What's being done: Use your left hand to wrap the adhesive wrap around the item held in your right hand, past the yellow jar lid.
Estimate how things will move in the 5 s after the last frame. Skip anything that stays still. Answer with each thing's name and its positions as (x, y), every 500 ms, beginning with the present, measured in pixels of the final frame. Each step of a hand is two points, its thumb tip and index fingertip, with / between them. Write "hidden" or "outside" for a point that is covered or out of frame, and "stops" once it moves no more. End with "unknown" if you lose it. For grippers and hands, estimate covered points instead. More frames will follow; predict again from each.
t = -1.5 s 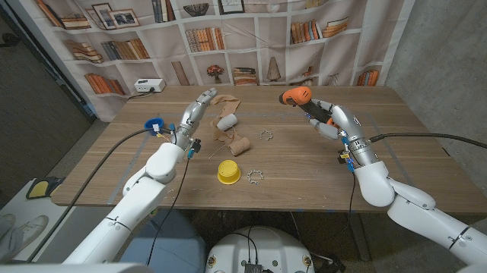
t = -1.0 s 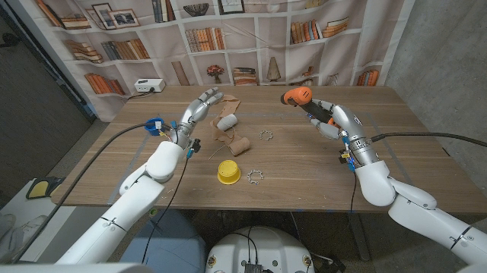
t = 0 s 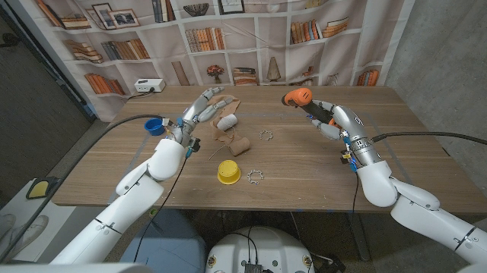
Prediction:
left robot hand: (232, 100)/(224, 88) (235, 103)/(225, 87) (238, 105)/(226, 86) (241, 107)/(228, 88) (243, 110)/(230, 91) (245, 113)/(232, 94) (247, 117)/(234, 96) (248, 121)/(236, 100) (248, 124)/(237, 103) (249, 127)/(239, 106) (249, 129)/(240, 109)

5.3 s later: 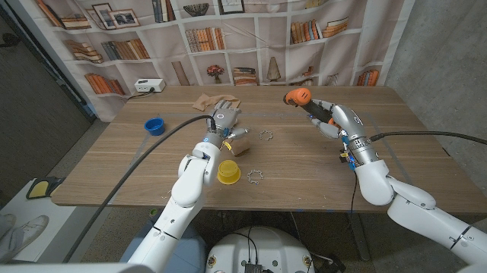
left robot hand: (250, 130)/(241, 111) (250, 134)/(244, 113) (251, 137)/(245, 117) (252, 140)/(246, 119) (252, 141)/(246, 121) (252, 142)/(246, 124) (251, 145)/(245, 127) (250, 147)/(246, 130) (250, 150)/(245, 134) (250, 151)/(245, 136) (250, 153)/(245, 138)

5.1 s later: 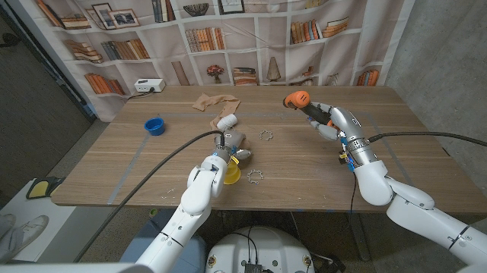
tan adhesive wrap roll: (239, 146) (239, 147) (239, 147) (239, 147) (240, 144) (239, 139) (236, 132) (233, 125) (231, 118) (225, 109) (220, 100)
left robot hand: (250, 153)/(245, 138) (249, 155)/(245, 139) (249, 156)/(245, 141) (249, 155)/(246, 140) (248, 151)/(246, 136) (247, 146)/(244, 130) (246, 139)/(241, 122) (244, 131)/(238, 115) (242, 124)/(234, 107) (237, 114)/(228, 97) (232, 105)/(222, 87)

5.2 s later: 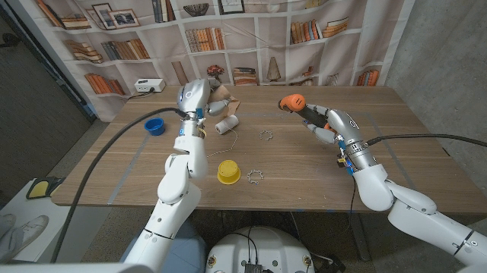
tan adhesive wrap roll: (218, 96) (220, 91) (221, 86) (224, 82) (228, 77) (232, 75) (236, 74) (241, 73) (247, 73) (251, 73) (254, 74)
orange and black drill: (304, 112) (300, 113) (296, 114) (291, 115) (288, 117) (281, 118) (275, 120) (271, 120) (267, 120) stops
left robot hand: (230, 101)/(220, 83) (232, 96)/(222, 78) (234, 90)/(224, 73) (237, 87)/(227, 69) (240, 82)/(231, 65) (244, 81)/(235, 63) (247, 80)/(239, 61) (253, 79)/(245, 61) (259, 79)/(251, 61) (264, 80)/(256, 61) (266, 81)/(258, 61)
right robot hand: (306, 124)/(304, 108) (302, 125)/(300, 108) (298, 126)/(296, 109) (294, 126)/(292, 110) (290, 127)/(288, 111) (285, 130)/(282, 112) (280, 132)/(275, 113) (276, 132)/(272, 113) (271, 133)/(268, 113) stops

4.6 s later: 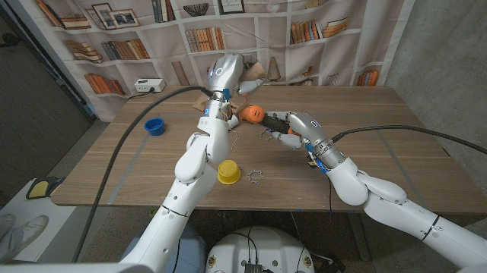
tan adhesive wrap roll: (252, 74) (254, 74) (256, 74) (259, 74) (262, 74) (263, 75) (264, 76) (264, 77) (263, 79) (263, 82) (263, 85)
orange and black drill: (266, 121) (264, 120) (262, 119) (259, 118) (257, 117) (256, 116) (255, 113) (255, 110) (256, 107) (258, 103) (260, 99)
left robot hand: (265, 80)/(256, 61) (267, 81)/(259, 61) (269, 81)/(262, 61) (271, 82)/(264, 61) (273, 83)/(267, 61) (275, 83)/(268, 61) (276, 84)/(269, 62) (277, 85)/(269, 63) (277, 87)/(269, 65) (277, 90)/(269, 69) (278, 93)/(269, 72)
right robot hand: (271, 133)/(266, 114) (268, 133)/(264, 113) (266, 132)/(262, 113) (263, 131)/(259, 112) (261, 130)/(257, 112) (260, 128)/(257, 110) (259, 125)/(256, 108) (259, 122)/(257, 105) (261, 119)/(258, 103) (264, 115)/(261, 99) (266, 111)/(264, 96)

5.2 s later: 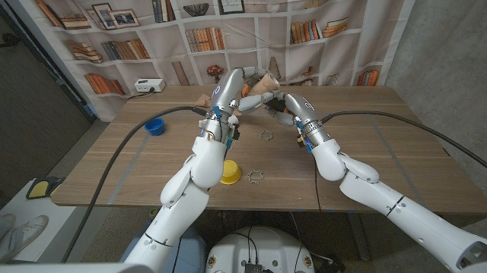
tan adhesive wrap roll: (263, 86) (264, 91) (265, 95) (263, 99) (256, 103) (247, 108) (241, 111) (239, 115) (239, 118) (238, 120) (237, 121)
orange and black drill: (261, 97) (266, 94) (273, 91) (280, 88) (285, 86) (288, 85) (290, 84) (293, 86) stops
left robot hand: (278, 95)/(269, 74) (280, 97)/(269, 78) (281, 100)/(268, 83) (278, 104)/(264, 87) (271, 108)/(257, 92) (261, 110)/(248, 97) (254, 111)/(243, 101) (252, 113)/(241, 104) (252, 116)/(240, 108) (251, 117)/(238, 110) (250, 118)/(238, 111)
right robot hand: (267, 110)/(265, 95) (270, 108)/(269, 93) (275, 105)/(275, 89) (282, 102)/(283, 85) (285, 99)/(288, 83) (288, 98)/(291, 81) (290, 98)/(294, 81) (292, 99)/(296, 83) (293, 100)/(299, 83) stops

